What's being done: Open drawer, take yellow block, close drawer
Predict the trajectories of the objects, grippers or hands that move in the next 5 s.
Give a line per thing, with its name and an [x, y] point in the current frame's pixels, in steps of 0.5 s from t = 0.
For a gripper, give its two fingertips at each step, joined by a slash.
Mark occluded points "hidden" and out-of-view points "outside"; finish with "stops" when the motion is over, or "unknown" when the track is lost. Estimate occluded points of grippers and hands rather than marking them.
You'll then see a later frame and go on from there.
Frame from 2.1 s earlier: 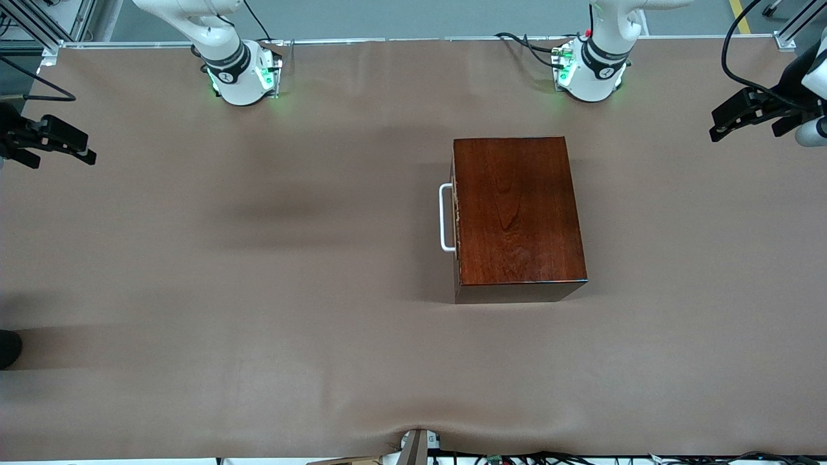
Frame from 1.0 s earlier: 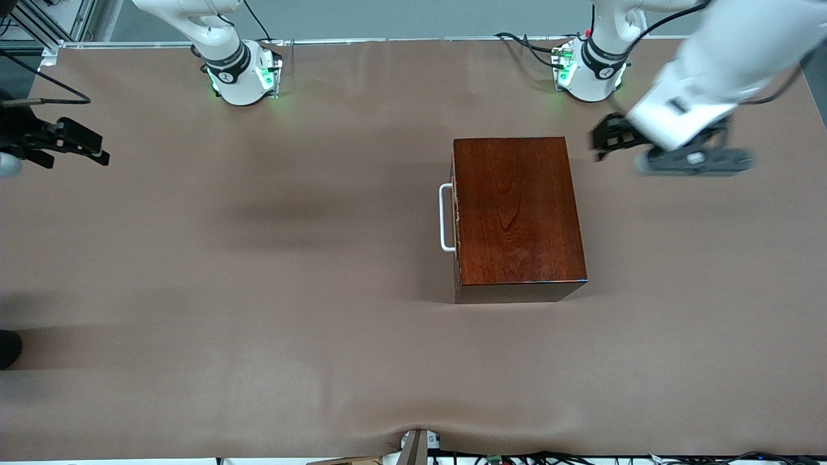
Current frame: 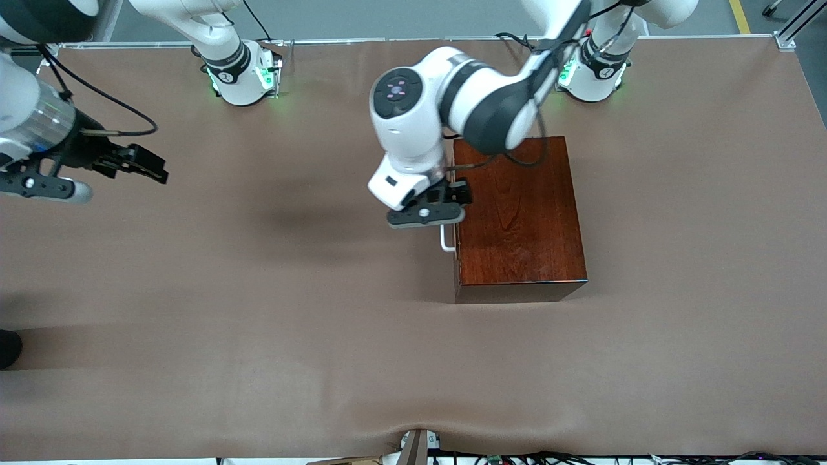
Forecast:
wooden drawer with white handle: [504, 217] [504, 217] [504, 217] [504, 217] [503, 217] [500, 217] [490, 217] [482, 217] [475, 217] [467, 218] [464, 218]
yellow block: hidden hidden hidden hidden hidden hidden [461, 213] [458, 213] [452, 213] [444, 213] [441, 213]
robot's left gripper: [413, 215]/[455, 210] [401, 218]/[440, 214] [403, 218]/[439, 215] [408, 217]/[442, 214] [410, 218]/[444, 214] [407, 222]/[440, 217] [394, 228]/[429, 223] [387, 228]/[422, 222] [376, 228]/[412, 222] [369, 227]/[405, 222] [366, 227]/[402, 222]
robot's right gripper: [118, 173]/[165, 179] [153, 179]/[196, 191] [195, 180]/[232, 203] [213, 181]/[246, 208] [223, 181]/[254, 210] [227, 181]/[258, 210] [237, 184]/[264, 216] [249, 185]/[273, 219] [244, 194]/[263, 231] [242, 199]/[260, 236] [243, 201]/[260, 239]

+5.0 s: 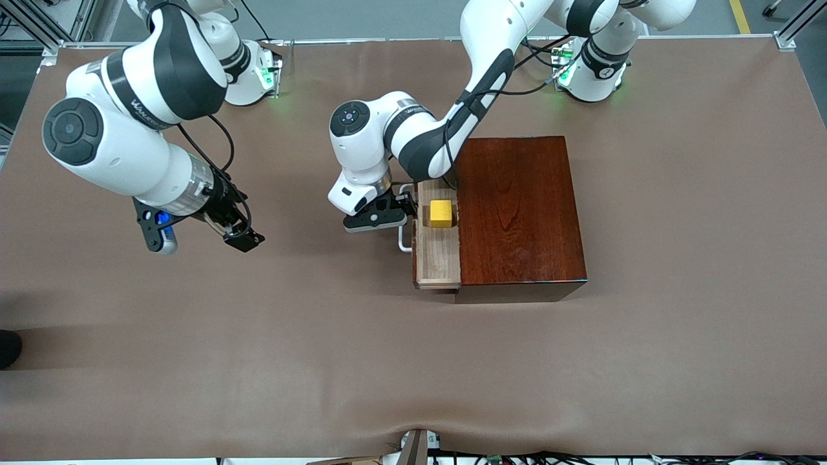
robot's left gripper: [366, 227]/[402, 222] [351, 218]/[388, 214] [356, 218]/[395, 212] [449, 223]/[496, 206] [602, 239]/[652, 219] [681, 220]/[735, 202] [702, 195]/[757, 180] [708, 164]/[761, 156] [693, 140]/[747, 133] [703, 137]/[756, 129] [706, 137]/[760, 129]
robot's right gripper: [244, 201]/[260, 239] [246, 200]/[257, 241] [241, 200]/[251, 243] [246, 196]/[259, 237] [289, 184]/[301, 225] [374, 196]/[377, 235] [418, 190]/[419, 228] [428, 187]/[428, 224] [430, 194]/[431, 230] [433, 194]/[434, 229] [437, 206]/[437, 228]

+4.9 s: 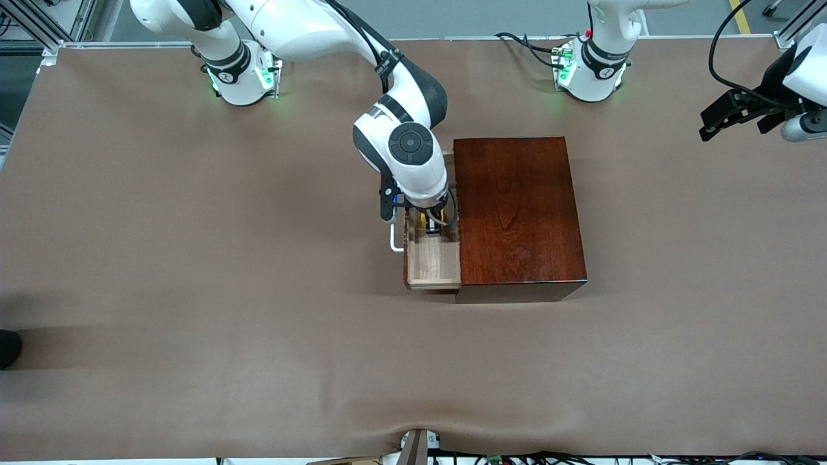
yellow block: [433, 213] [434, 216] [427, 214] [394, 213] [325, 230] [248, 245] [216, 263] [204, 283] [200, 288] stops
robot's left gripper: [704, 137]/[758, 129] [708, 137]/[763, 129] [714, 135]/[769, 127] [717, 140]/[773, 133] [725, 147]/[782, 139] [715, 147]/[772, 140] [705, 146]/[762, 141] [708, 137]/[766, 131] [682, 137]/[739, 133] [583, 157]/[636, 154] [487, 176]/[534, 166]
robot's right gripper: [436, 202]/[436, 229] [438, 210]/[438, 230] [435, 205]/[436, 226] [409, 196]/[413, 219] [320, 220]/[333, 240] [235, 238]/[254, 252] [196, 257]/[218, 264] [194, 278]/[215, 280] [187, 283]/[207, 285] [188, 288]/[210, 290] [164, 287]/[199, 287]

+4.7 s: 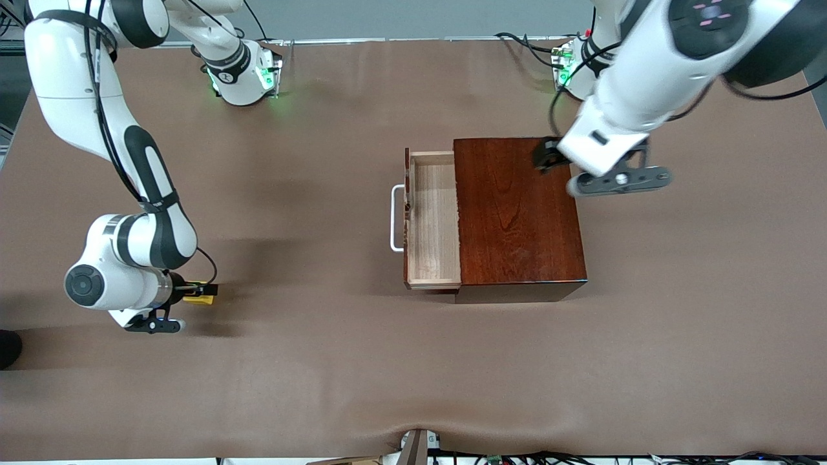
wooden drawer with white handle: [456, 218] [456, 218] [456, 218] [456, 218] [456, 218] [456, 218] [457, 218] [463, 218] [472, 218] [480, 217] [493, 217]
robot's left gripper: [546, 169]/[597, 165] [452, 181]/[496, 167] [396, 202]/[434, 183] [362, 210]/[398, 190] [348, 221]/[379, 201] [351, 229]/[379, 207] [358, 233]/[385, 210] [365, 235]/[391, 211] [376, 235]/[401, 210] [385, 236]/[409, 210] [411, 242]/[432, 212]
robot's right gripper: [181, 289]/[212, 290] [150, 279]/[188, 278] [109, 251]/[154, 246] [69, 183]/[120, 177] [60, 169]/[113, 163] [63, 173]/[115, 167] [72, 173]/[124, 166] stops

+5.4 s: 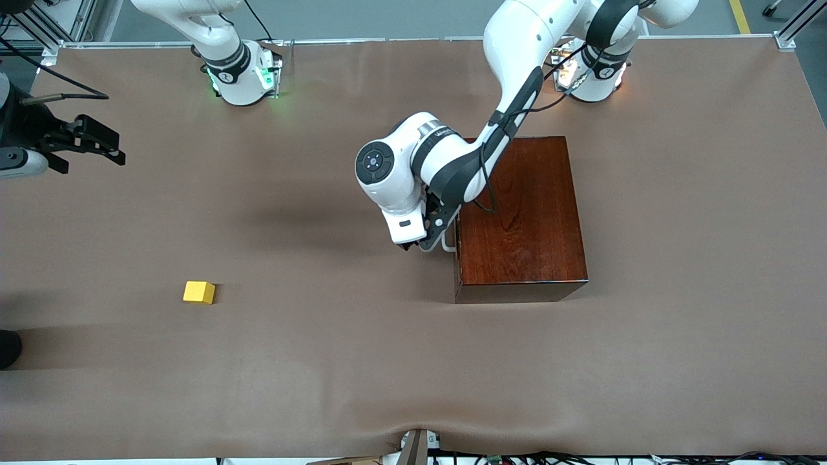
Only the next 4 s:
robot's left gripper: [415, 241]/[435, 212] [404, 236]/[427, 205] [486, 255]/[516, 220] [565, 263]/[604, 233] [634, 237]/[681, 211] [693, 206]/[743, 188] [684, 147]/[734, 136] [684, 141]/[736, 131] [688, 135]/[740, 125]
robot's right gripper: [70, 168]/[123, 161] [69, 168]/[121, 161] [51, 167]/[104, 162] stops

